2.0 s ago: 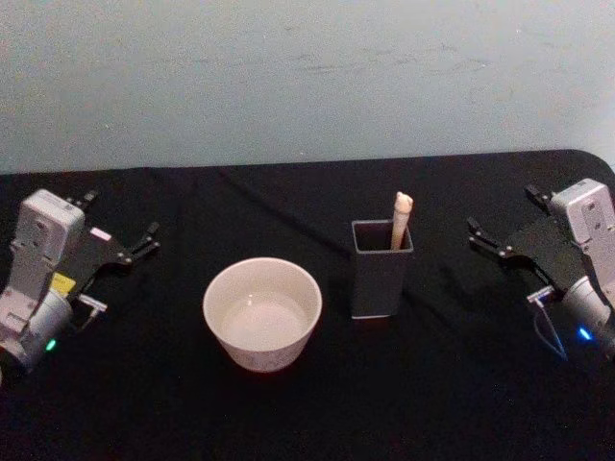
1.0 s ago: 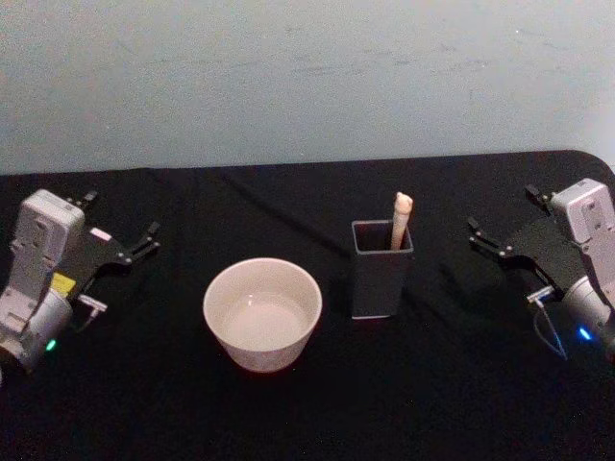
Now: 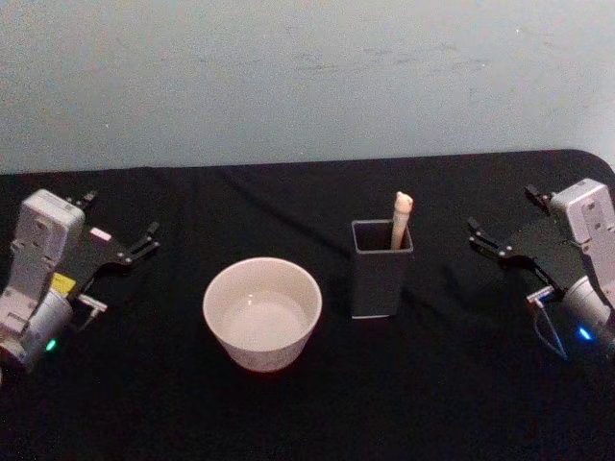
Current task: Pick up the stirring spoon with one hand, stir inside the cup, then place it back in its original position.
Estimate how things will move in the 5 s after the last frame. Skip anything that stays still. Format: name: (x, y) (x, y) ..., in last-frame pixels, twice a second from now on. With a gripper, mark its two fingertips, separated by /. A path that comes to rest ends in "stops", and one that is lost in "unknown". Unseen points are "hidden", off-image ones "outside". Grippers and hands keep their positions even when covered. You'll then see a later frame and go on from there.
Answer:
metal spoon with beige handle: (393, 251) (393, 251) (393, 251) (393, 251) (393, 251) (393, 251) (393, 251) (393, 251) (392, 244) (394, 206) (371, 176)
robot's right gripper: (472, 222)/(526, 191) (466, 218)/(520, 187) (433, 226)/(485, 195) (400, 230)/(449, 200) (376, 220)/(423, 194) (372, 216)/(418, 190) (376, 213)/(414, 191) (388, 207)/(404, 197) (392, 203)/(403, 197) (394, 163)/(405, 157) (390, 111)/(402, 105)

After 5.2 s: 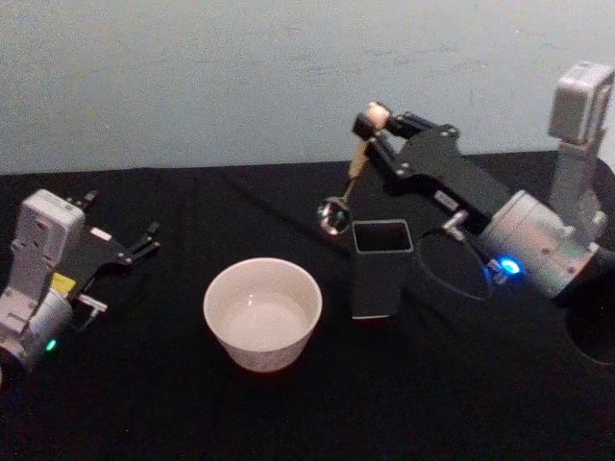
metal spoon with beige handle: (354, 171) (289, 224) (268, 252) (261, 262) (276, 262) (283, 279) (256, 293) (264, 288) (283, 280) (287, 273) (281, 267)
robot's right gripper: (364, 118)/(375, 110) (285, 180)/(295, 171) (263, 210)/(273, 200) (252, 227)/(261, 216) (263, 224)/(272, 214) (284, 236)/(294, 225) (244, 262)/(253, 249) (251, 232)/(261, 221) (279, 229)/(288, 218) (265, 254)/(274, 243) (243, 237)/(252, 226)

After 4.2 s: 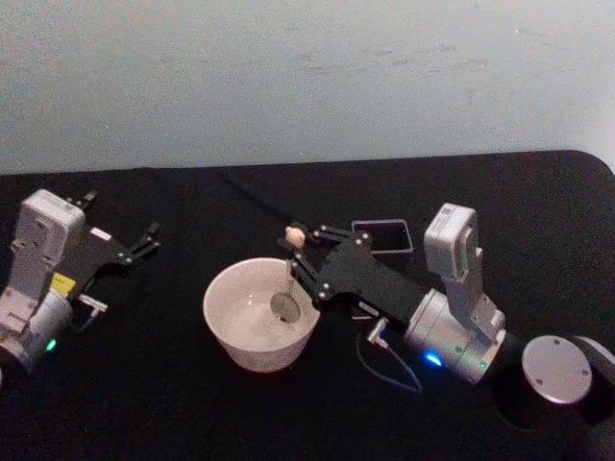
metal spoon with beige handle: (290, 277) (285, 271) (279, 265) (273, 264) (264, 280) (256, 297) (266, 263) (287, 270) (271, 292) (257, 272) (270, 256)
robot's right gripper: (284, 237)/(293, 226) (250, 256)/(259, 244) (252, 225)/(261, 215) (271, 221)/(281, 211) (285, 242)/(294, 231) (248, 259)/(257, 247) (256, 227)/(266, 217) (280, 227)/(290, 217) (265, 256)/(275, 245) (242, 234)/(252, 224) (263, 216)/(273, 206)

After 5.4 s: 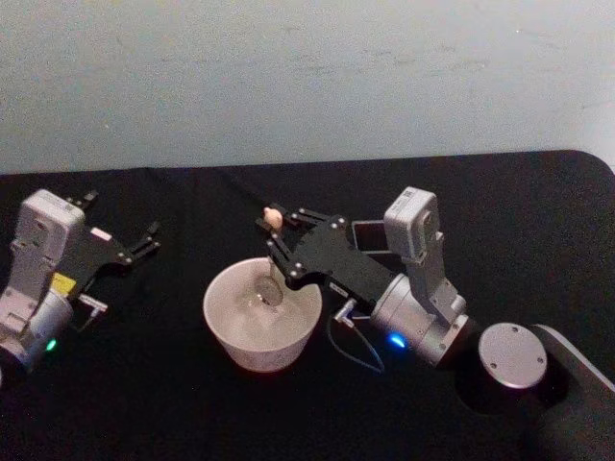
metal spoon with beige handle: (271, 258) (297, 206) (339, 167) (388, 168) (388, 195) (390, 220) (388, 239) (385, 252) (385, 256) (388, 256) (392, 251)
robot's right gripper: (262, 220)/(273, 210) (284, 163)/(295, 153) (342, 116)/(354, 105) (392, 122)/(404, 112) (387, 152)/(399, 144) (389, 176)/(401, 169) (389, 196)/(400, 190) (384, 209)/(395, 203) (383, 211)/(395, 205) (374, 213)/(401, 199) (363, 219)/(413, 194)

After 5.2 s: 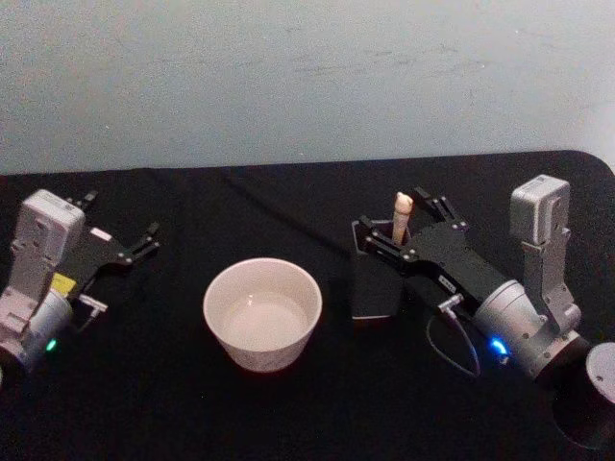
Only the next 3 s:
robot's right gripper: (362, 220)/(414, 193) (415, 136)/(474, 114) (432, 204)/(489, 184) (425, 226)/(479, 206) stops

